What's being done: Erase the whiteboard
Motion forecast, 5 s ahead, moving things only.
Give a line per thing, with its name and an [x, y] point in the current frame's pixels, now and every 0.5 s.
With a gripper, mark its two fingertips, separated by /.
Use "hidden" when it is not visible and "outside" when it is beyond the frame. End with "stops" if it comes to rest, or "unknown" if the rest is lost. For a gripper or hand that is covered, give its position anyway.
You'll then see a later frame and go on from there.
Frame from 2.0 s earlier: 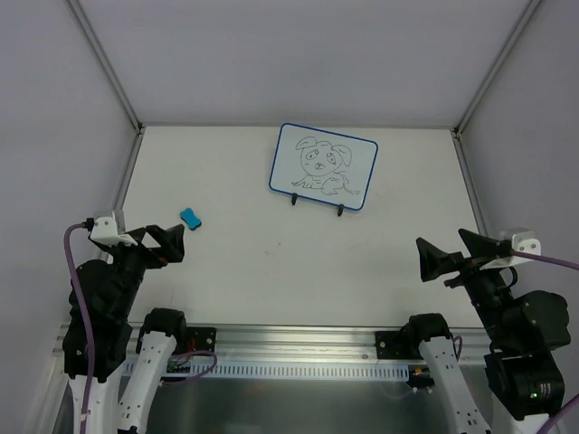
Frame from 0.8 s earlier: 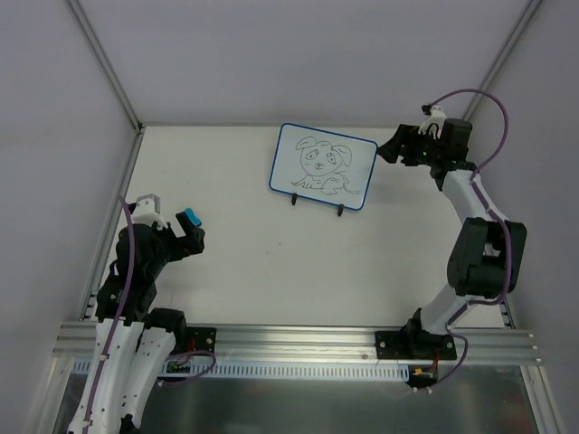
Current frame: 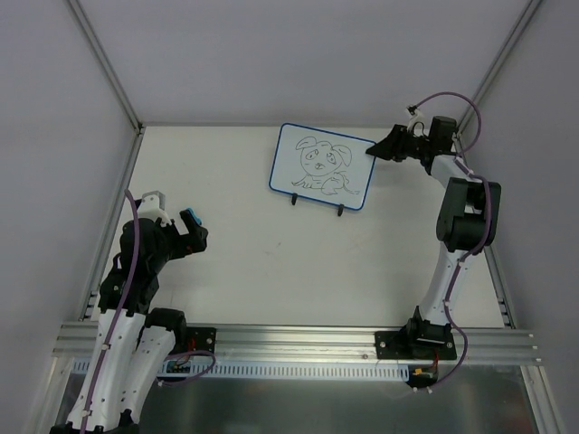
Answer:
blue-framed whiteboard: [323, 167] [323, 167] [321, 165] [321, 155] [309, 176] [296, 198] [293, 212] [289, 217] stops
blue bone-shaped eraser: [191, 219] [191, 219] [191, 219] [191, 219] [191, 219] [191, 219] [191, 219] [191, 219] [191, 219] [199, 215] [229, 204]
robot's left gripper: [174, 236]/[205, 229] [174, 235]/[206, 229] [176, 235]/[207, 229] [176, 235]/[207, 229] [175, 237]/[206, 228] [174, 231]/[203, 217] [177, 227]/[203, 209] [182, 227]/[204, 211] [183, 222]/[201, 209] [193, 215]/[194, 214] [227, 204]/[231, 203]
robot's right gripper: [368, 151]/[374, 151] [366, 155]/[368, 155] [365, 152]/[365, 152] [371, 125]/[371, 125] [351, 145]/[351, 145] [338, 194]/[338, 194] [333, 217]/[333, 217] [329, 219]/[329, 219] stops

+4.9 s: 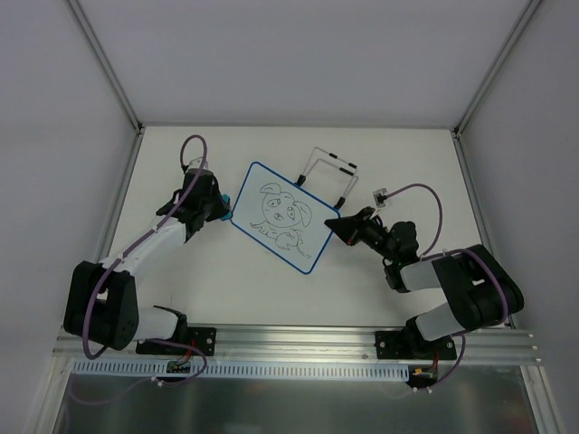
blue bone-shaped eraser: [223, 207] [249, 193] [268, 192] [303, 206] [294, 198] [272, 181] [292, 193] [297, 197] [268, 182] [289, 201] [279, 197]
robot's left gripper: [222, 207]/[225, 206] [249, 193]/[252, 193] [257, 185]/[261, 186] [307, 209]/[311, 211] [280, 190]/[285, 191] [266, 178]/[270, 178] [291, 197]/[295, 198] [294, 198]/[298, 200] [260, 182]/[264, 183] [285, 200]/[289, 201] [280, 200]/[284, 201]

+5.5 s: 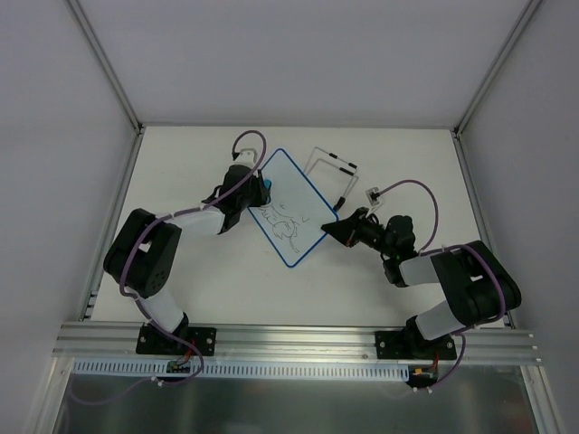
blue-framed whiteboard: [290, 208] [293, 205] [291, 205] [294, 203] [294, 203] [295, 202] [296, 200] [297, 199] [301, 196] stops
blue bone-shaped eraser: [265, 191] [300, 212] [280, 203] [299, 205] [315, 217] [285, 210] [289, 215] [303, 225] [290, 217] [279, 214] [279, 218]
robot's left gripper: [264, 192]/[268, 192] [299, 214]/[303, 215] [277, 203]/[282, 203] [296, 207]/[301, 208] [316, 218]/[320, 219] [277, 212]/[281, 211] [284, 214]/[288, 213] [304, 232]/[308, 231] [284, 219]/[288, 217] [275, 217]/[278, 214] [276, 218]/[279, 216]

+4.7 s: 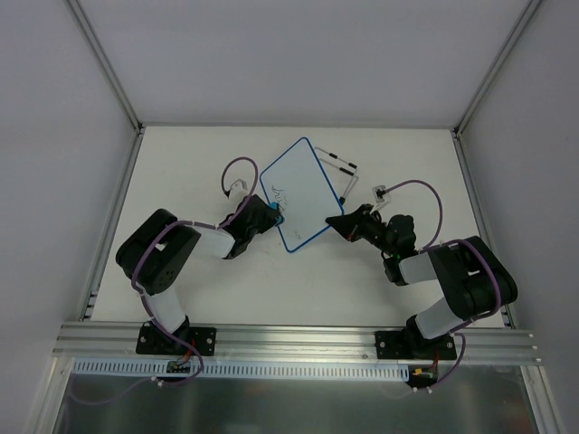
blue-framed whiteboard: [302, 194] [302, 194] [302, 193] [300, 193] [297, 194] [295, 198] [292, 204] [289, 209] [288, 211] stops
blue bone-shaped eraser: [275, 213] [282, 221] [291, 225] [300, 231] [294, 233] [279, 230] [270, 219] [277, 207] [266, 208] [251, 212] [268, 203]
robot's left gripper: [274, 217]/[277, 215] [282, 225]/[286, 223] [291, 228]/[295, 227] [302, 234]/[306, 233] [291, 235]/[295, 233] [275, 231]/[278, 228] [265, 220]/[269, 217] [278, 204]/[282, 202] [258, 212]/[261, 209] [248, 214]/[251, 212] [272, 202]/[276, 200]
robot's right gripper: [327, 218]/[327, 218] [327, 218]/[327, 218] [328, 216]/[328, 216] [328, 216]/[328, 216] [326, 218]/[326, 218] [324, 221]/[324, 221] [321, 227]/[321, 227] [320, 230]/[320, 230] stops

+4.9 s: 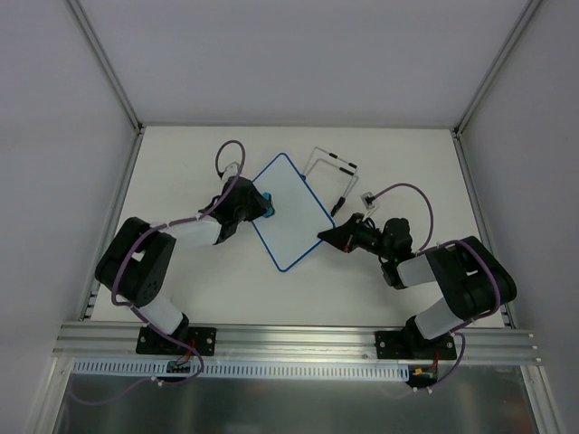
blue-framed whiteboard: [287, 212] [286, 214] [285, 214] [276, 228] [271, 230] [273, 210] [303, 160] [338, 142] [341, 148] [339, 159] [337, 167]
blue bone-shaped eraser: [267, 204] [274, 197] [252, 207] [228, 218] [188, 231] stops
robot's left gripper: [265, 205]/[269, 203] [272, 198]/[276, 196] [250, 208]/[254, 206] [224, 218]/[228, 216] [182, 227]/[185, 224] [175, 242]/[195, 225] [169, 223]/[194, 203] [157, 215]/[190, 206] [157, 219]/[191, 211] stops
robot's right gripper: [318, 233]/[318, 233] [318, 235]/[318, 235] [318, 235]/[318, 235] [314, 244]/[314, 244] [314, 243]/[314, 243] [315, 229]/[315, 229] [347, 181]/[347, 181] [381, 156]/[381, 156] [384, 162]/[384, 162] [382, 169]/[382, 169] [380, 176]/[380, 176]

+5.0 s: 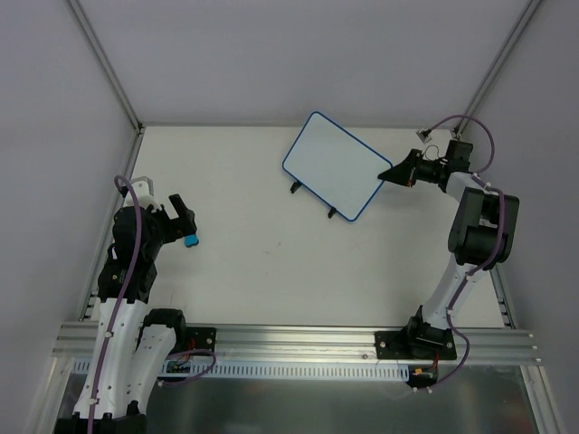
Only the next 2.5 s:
robot's left gripper: [158, 219]/[191, 211] [158, 219]/[191, 211] [158, 219]/[191, 211] [156, 218]/[191, 211] [131, 212]/[171, 207] [109, 237]/[153, 235]
robot's right gripper: [380, 176]/[380, 175] [379, 177]/[381, 175] [391, 176]/[403, 174] [429, 164]/[460, 170] [428, 191]/[463, 195] [432, 211]/[470, 213]

